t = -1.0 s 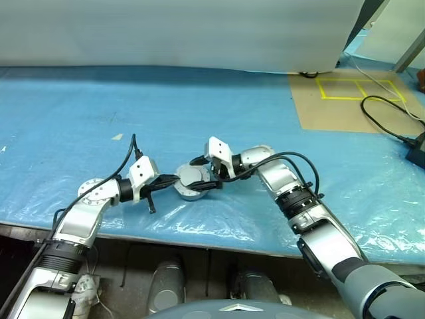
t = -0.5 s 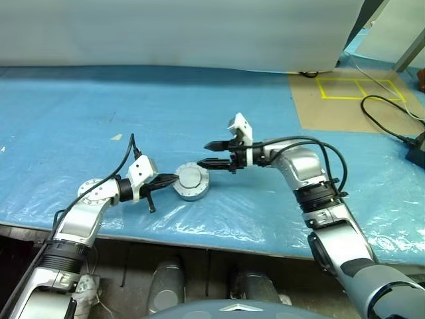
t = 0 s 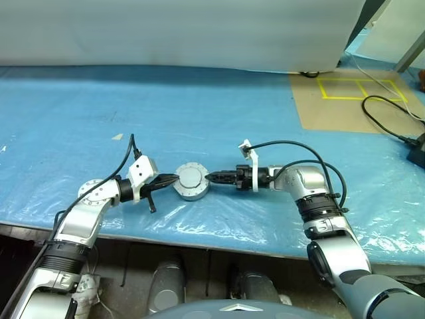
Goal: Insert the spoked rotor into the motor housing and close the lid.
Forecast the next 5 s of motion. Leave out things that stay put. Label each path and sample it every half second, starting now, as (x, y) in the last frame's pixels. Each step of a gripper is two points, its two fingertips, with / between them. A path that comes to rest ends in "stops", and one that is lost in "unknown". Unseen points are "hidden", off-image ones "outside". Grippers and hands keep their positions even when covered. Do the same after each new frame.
round silver motor housing with lid: (191, 181) (190, 180) (189, 179) (188, 178) (186, 176) (185, 173) (183, 174) (180, 161) (177, 143) (174, 141) (173, 143)
left gripper: (177, 175)/(179, 177) (177, 176)/(178, 178) (176, 176)/(177, 178) (174, 176)/(175, 178) (172, 172)/(174, 174) (170, 168)/(172, 170) (158, 157)/(160, 159) (146, 147)/(147, 149) (150, 150)/(152, 149) (161, 149)/(164, 145) (173, 145)/(177, 137)
right gripper: (209, 175)/(205, 177) (204, 177)/(200, 176) (199, 178)/(195, 176) (197, 177)/(193, 173) (197, 174)/(194, 170) (197, 171)/(194, 167) (196, 170)/(193, 166) (195, 157)/(191, 152) (194, 139)/(190, 133) (192, 137)/(188, 131) (190, 138)/(186, 132)

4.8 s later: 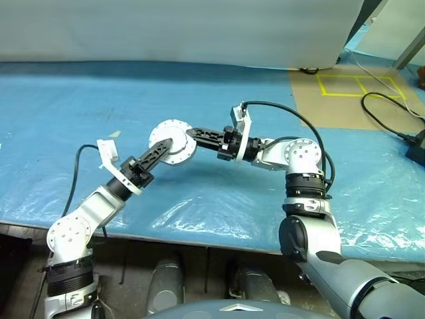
round silver motor housing with lid: (173, 142) (174, 144) (176, 144) (178, 145) (181, 145) (137, 133) (111, 135) (105, 144) (98, 148) stops
left gripper: (168, 146)/(172, 139) (178, 143)/(183, 136) (180, 142)/(185, 135) (180, 141)/(184, 134) (181, 140)/(184, 134) (138, 128)/(140, 121) (113, 131)/(114, 123) (105, 140)/(108, 130) (93, 127)/(102, 120) (138, 118)/(154, 129) (166, 150)/(180, 165)
right gripper: (190, 138)/(186, 132) (190, 139)/(187, 132) (191, 139)/(187, 131) (191, 138)/(188, 129) (192, 138)/(189, 127) (192, 137)/(189, 126) (190, 139)/(187, 129) (189, 142)/(185, 132) (195, 142)/(191, 133) (213, 143)/(208, 143) (213, 158)/(206, 169)

